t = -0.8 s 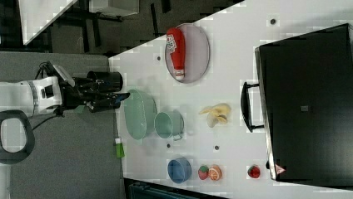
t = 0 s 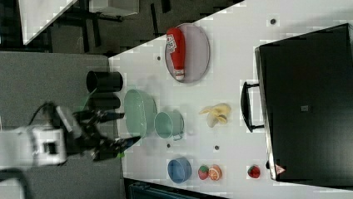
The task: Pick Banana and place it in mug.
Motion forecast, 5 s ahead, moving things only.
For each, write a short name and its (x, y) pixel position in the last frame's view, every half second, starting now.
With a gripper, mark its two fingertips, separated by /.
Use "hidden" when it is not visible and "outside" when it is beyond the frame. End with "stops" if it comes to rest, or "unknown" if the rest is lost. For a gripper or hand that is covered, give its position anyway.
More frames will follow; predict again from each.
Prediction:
yellow peeled toy banana: (217, 114) (217, 114) (217, 113) (218, 110) (219, 105) (180, 104) (133, 103) (133, 110) (144, 116) (156, 121) (164, 123)
black robot gripper: (125, 115)/(141, 137) (160, 116)/(174, 133) (196, 116)/(208, 129) (213, 116)/(222, 124) (217, 114)/(224, 119) (180, 114)/(188, 118) (135, 114)/(145, 117) (133, 121)/(142, 125) (143, 125)/(151, 130) (152, 127)/(159, 135) (148, 122)/(157, 137)

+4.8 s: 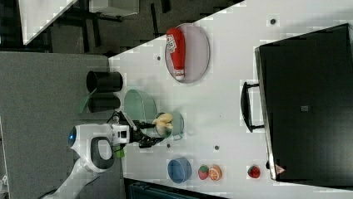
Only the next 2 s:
black robot gripper: (156, 125)/(164, 139) (136, 118)/(146, 134) (119, 111)/(130, 131) (127, 115)/(139, 139) (132, 117)/(145, 145)

